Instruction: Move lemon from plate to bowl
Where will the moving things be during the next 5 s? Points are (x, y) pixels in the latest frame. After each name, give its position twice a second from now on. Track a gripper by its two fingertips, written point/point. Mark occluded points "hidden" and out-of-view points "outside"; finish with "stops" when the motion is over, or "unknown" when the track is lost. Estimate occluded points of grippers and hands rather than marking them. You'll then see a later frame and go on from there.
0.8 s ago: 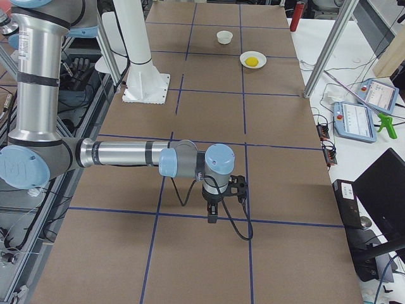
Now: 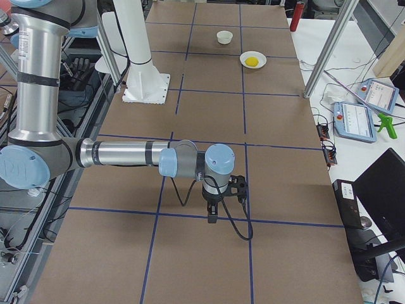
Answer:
yellow lemon: (252, 61) (252, 61) (252, 61) (252, 61) (252, 61) (253, 61) (254, 59) (255, 58) (260, 47) (252, 28) (243, 27)
right gripper: outside outside (248, 16)/(248, 12) (250, 31)/(250, 27) (253, 50)/(253, 46) (255, 59)/(254, 55) (255, 60)/(255, 55) (256, 60)/(255, 56) (260, 49)/(260, 45) (252, 31)/(252, 26) (242, 29)/(242, 25)

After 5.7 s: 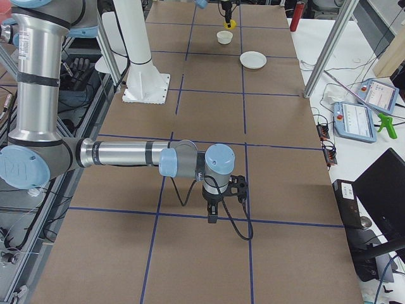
yellow lemon: (230, 25) (227, 30) (226, 33) (225, 35) stops
right gripper: (228, 27)/(229, 23) (226, 32)/(226, 28) (225, 32)/(225, 28) (224, 32)/(224, 27) (224, 24)/(224, 20) (227, 10)/(227, 6) outside outside outside outside outside

